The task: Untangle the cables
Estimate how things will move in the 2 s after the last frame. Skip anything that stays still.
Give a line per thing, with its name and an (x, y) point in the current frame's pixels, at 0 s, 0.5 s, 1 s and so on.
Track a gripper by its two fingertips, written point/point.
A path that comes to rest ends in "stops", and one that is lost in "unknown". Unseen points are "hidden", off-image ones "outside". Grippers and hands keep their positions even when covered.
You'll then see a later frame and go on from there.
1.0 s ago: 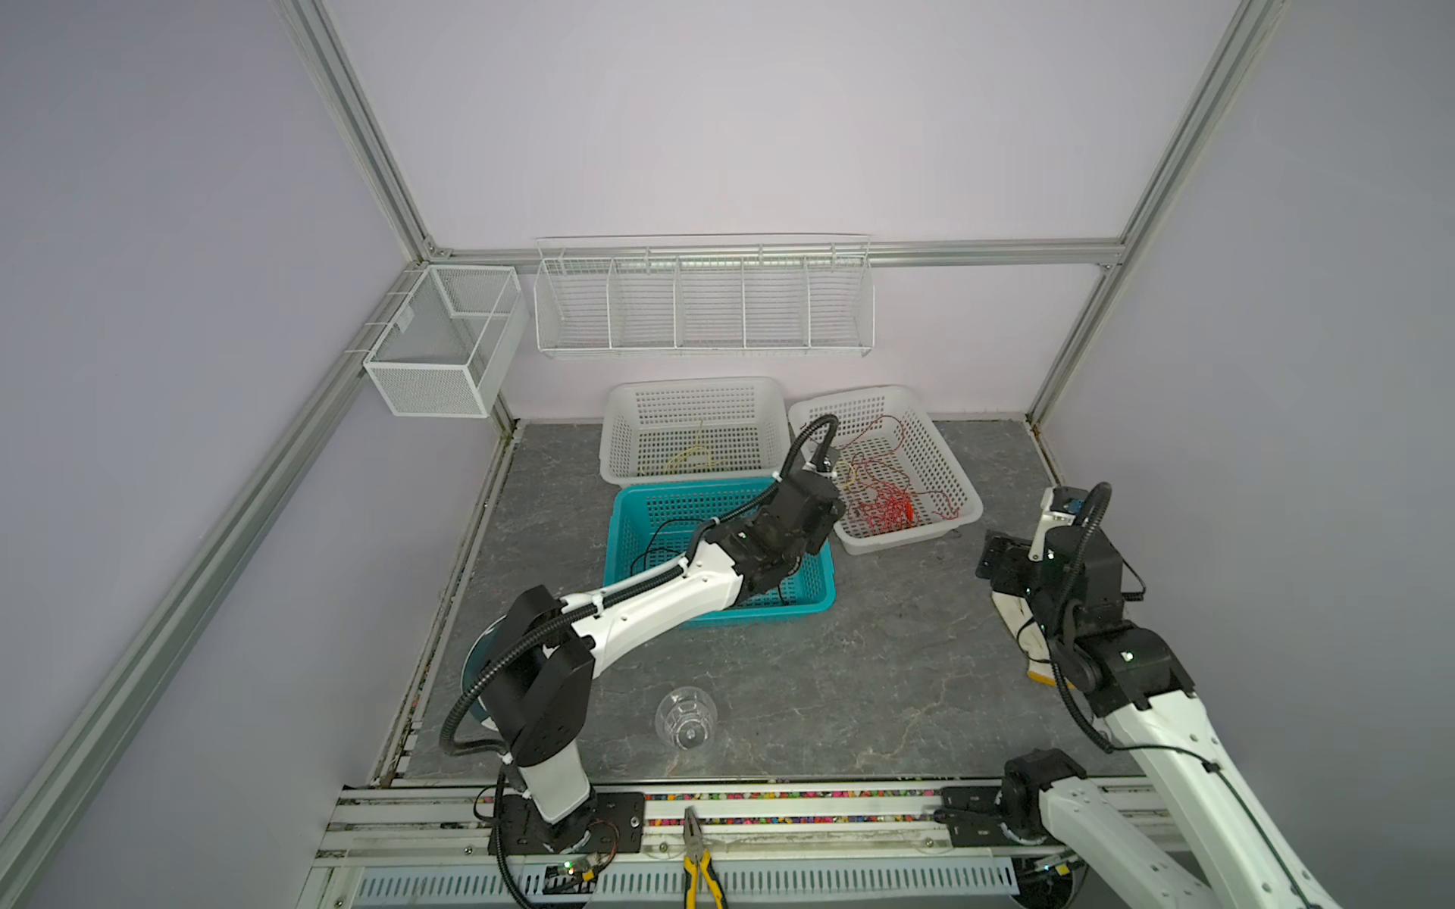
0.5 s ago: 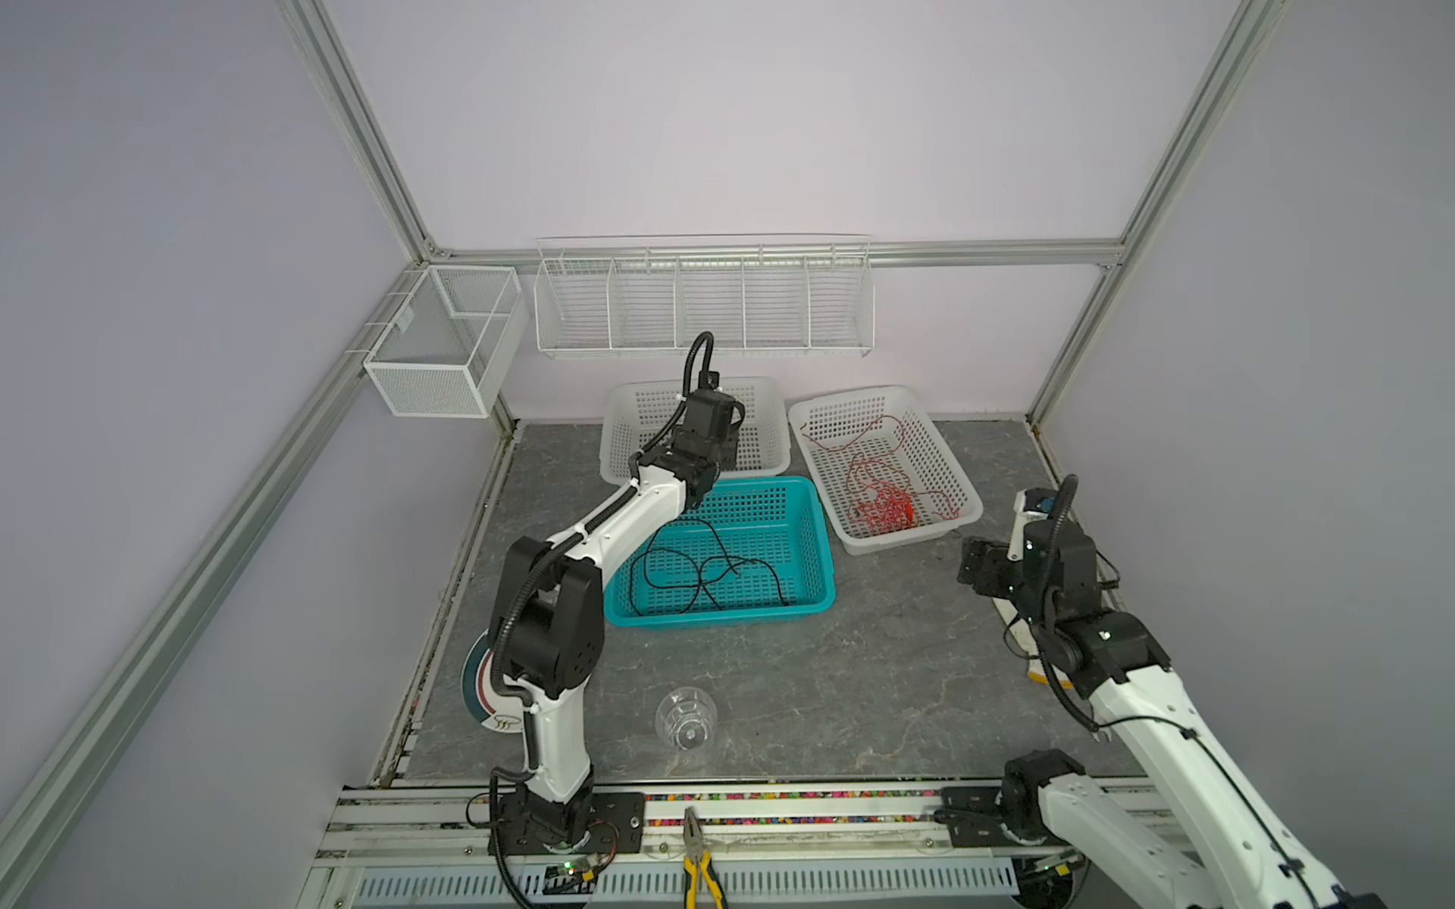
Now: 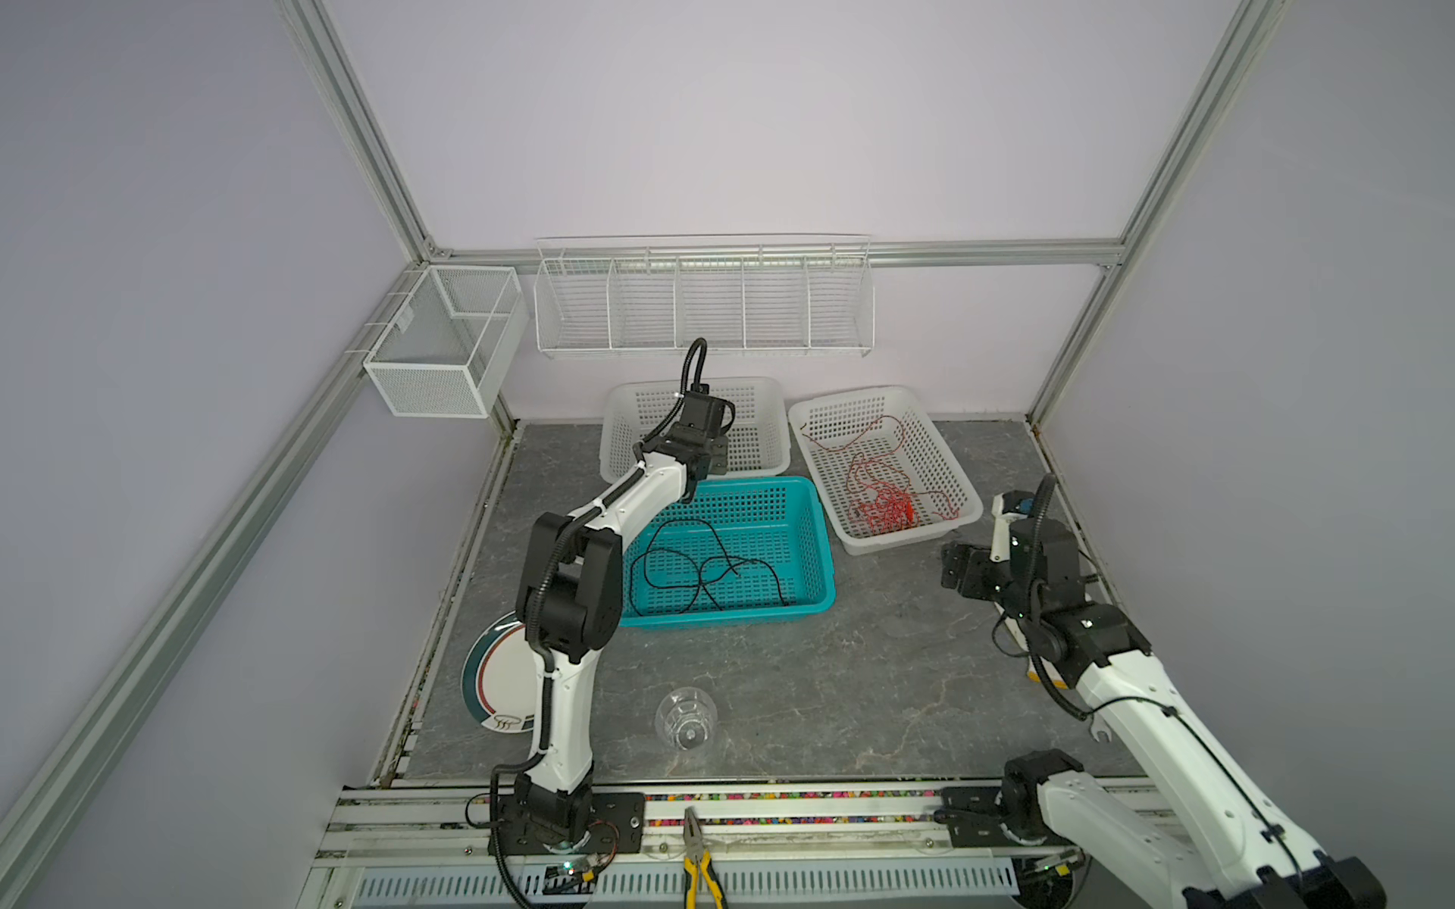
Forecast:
left gripper: (714, 457)/(723, 466) (724, 449)/(726, 472) (703, 469)/(704, 505) (654, 519)/(662, 562) (627, 550)/(638, 593)

